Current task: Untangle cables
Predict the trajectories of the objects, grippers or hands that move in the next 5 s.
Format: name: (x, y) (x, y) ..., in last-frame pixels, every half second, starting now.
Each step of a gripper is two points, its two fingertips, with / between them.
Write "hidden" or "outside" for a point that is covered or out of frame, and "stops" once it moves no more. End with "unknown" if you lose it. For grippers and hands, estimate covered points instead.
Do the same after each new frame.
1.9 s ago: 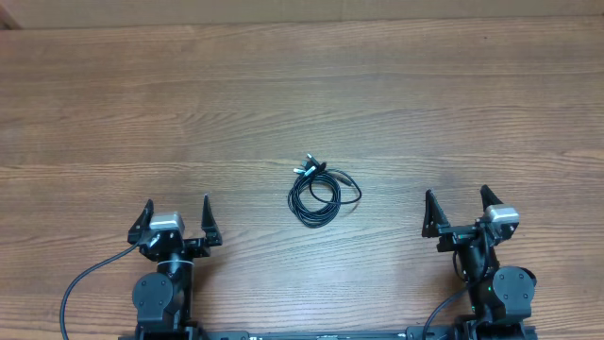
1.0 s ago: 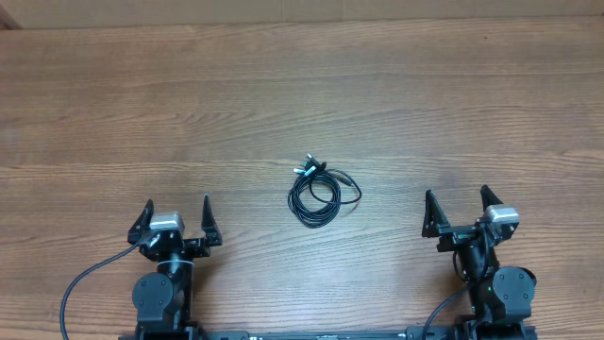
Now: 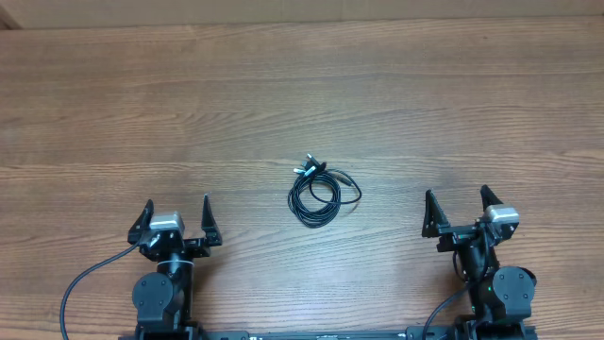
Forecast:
robot's left gripper: (152, 202)/(204, 197) (153, 202)/(204, 197) (152, 202)/(204, 197) (152, 202)/(204, 197) (152, 202)/(204, 197) (152, 202)/(204, 197) (152, 202)/(204, 197) (153, 202)/(204, 197) (152, 202)/(204, 197) (152, 202)/(204, 197) (177, 187)/(220, 193)
robot's right gripper: (431, 191)/(480, 187) (431, 191)/(480, 187) (431, 191)/(480, 187) (431, 191)/(480, 187) (431, 191)/(480, 187) (431, 191)/(480, 187) (431, 191)/(480, 187) (431, 191)/(480, 187) (431, 191)/(480, 187) (394, 219)/(425, 194) (420, 270)/(448, 208)

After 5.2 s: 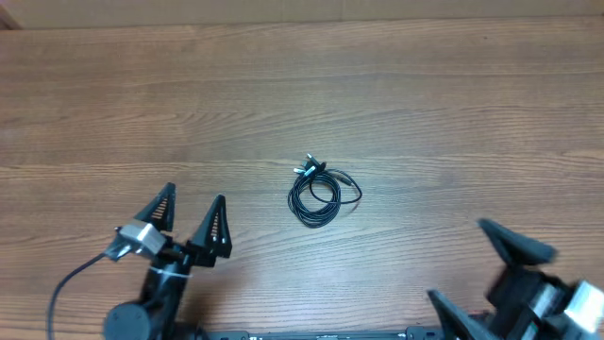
tangled black cables: (319, 194) (319, 194) (319, 194) (319, 194) (319, 194) (319, 194) (319, 194) (317, 193) (312, 179) (329, 191) (336, 193)
robot's left gripper: (172, 184)/(218, 194) (195, 171)/(242, 172) (224, 198)/(260, 180) (223, 212)/(260, 191) (224, 207)/(260, 186) (206, 192)/(246, 178) (201, 186)/(241, 173) (200, 186)/(241, 173) (200, 186)/(241, 173) (200, 183)/(241, 170) (252, 179)/(273, 169)
robot's right gripper: (436, 281)/(483, 218) (419, 205)/(463, 182) (369, 192)/(407, 191) (329, 208)/(371, 191) (315, 210)/(350, 187) (317, 211)/(346, 189) (327, 207)/(338, 199) (322, 176)/(322, 176) (303, 63)/(303, 63) outside (324, 1)/(324, 1)

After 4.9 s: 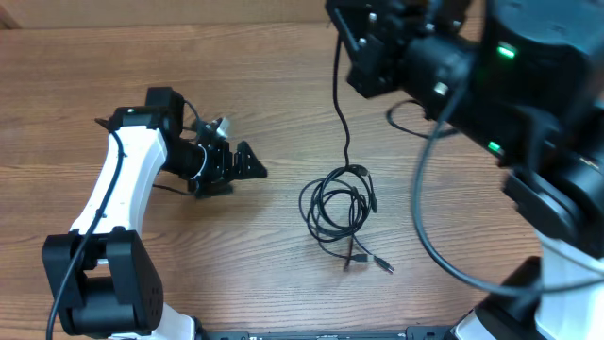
tangled black cables: (342, 200) (315, 162) (317, 155) (308, 164) (294, 169) (295, 163) (308, 151) (307, 133) (287, 91) (276, 97) (264, 98)
robot's left gripper: (237, 187)/(267, 172) (279, 166)/(288, 172) (287, 156)/(298, 160) (291, 159)/(292, 159) (246, 171)/(250, 170) (259, 171)/(259, 171) (292, 125)/(292, 125) (278, 81)/(278, 81) (258, 51)/(258, 51) (227, 52)/(227, 52) (226, 53)/(226, 53)
robot's right gripper: (333, 2)/(333, 2) outside (309, 2)/(309, 2) (310, 1)/(310, 1) outside outside (401, 31)/(476, 52) (329, 74)/(395, 78) (314, 89)/(360, 87) (307, 100)/(342, 90) (285, 115)/(313, 99)

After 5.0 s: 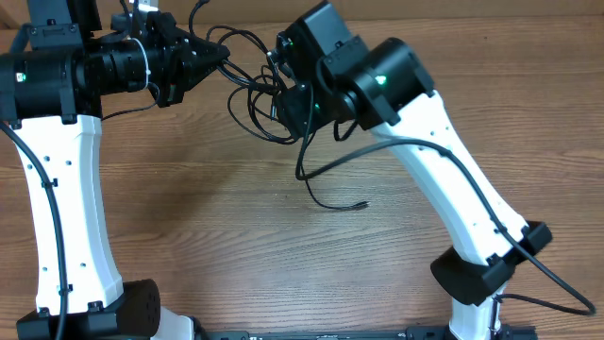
tangled black cables: (264, 98) (259, 100) (250, 105) (270, 124) (367, 183) (369, 197) (365, 198) stops
robot's left gripper: (226, 53)/(226, 53) (218, 61)/(218, 61) (199, 80)/(199, 79) (168, 113)/(172, 109) (164, 134)/(178, 125) (203, 123)/(246, 110) (227, 117)/(269, 114) (222, 116)/(265, 114) stops
robot's right gripper: (285, 115)/(313, 99) (296, 108)/(297, 107) (294, 103)/(294, 103) (398, 15)/(398, 15) (472, 16)/(472, 16) (377, 46)/(430, 59) (367, 48)/(419, 62) stops

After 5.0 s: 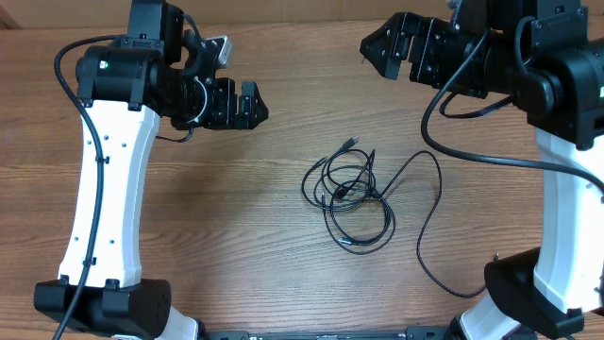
tangled black cables: (362, 198) (362, 198) (362, 198) (362, 198) (362, 198) (362, 198) (362, 198) (362, 198) (359, 191) (344, 157) (328, 123)
robot's left gripper: (220, 116)/(266, 113) (220, 116)/(266, 113) (220, 116)/(266, 113) (220, 116)/(266, 113) (221, 112)/(268, 111) (260, 132)/(305, 141) (338, 154)/(373, 169) (387, 166)/(409, 183) (404, 173)/(404, 173) (380, 79)/(381, 79) outside
robot's right gripper: (368, 48)/(420, 62) (367, 48)/(420, 62) (367, 48)/(419, 62) (367, 48)/(419, 62) (367, 48)/(419, 62) (367, 47)/(419, 61) (492, 23)/(540, 59) (515, 21)/(561, 61) stops

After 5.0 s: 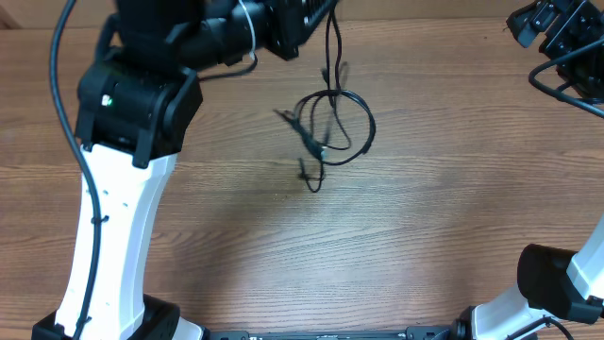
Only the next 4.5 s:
tangled black cables: (328, 123) (311, 111) (296, 107) (292, 132) (288, 157) (290, 171) (313, 138) (308, 143) (305, 146) (311, 138)
robot's left gripper: outside outside outside (298, 6)/(298, 6) (299, 32)/(299, 32) (298, 31)/(298, 31) outside outside outside outside
robot's right gripper: (515, 22)/(561, 61) (515, 22)/(561, 61) (515, 22)/(561, 61) (515, 22)/(561, 61) (515, 22)/(561, 61) (485, 21)/(525, 56) (338, 93)/(381, 99) (343, 122)/(376, 119) (325, 135)/(350, 129) (332, 137)/(339, 134)

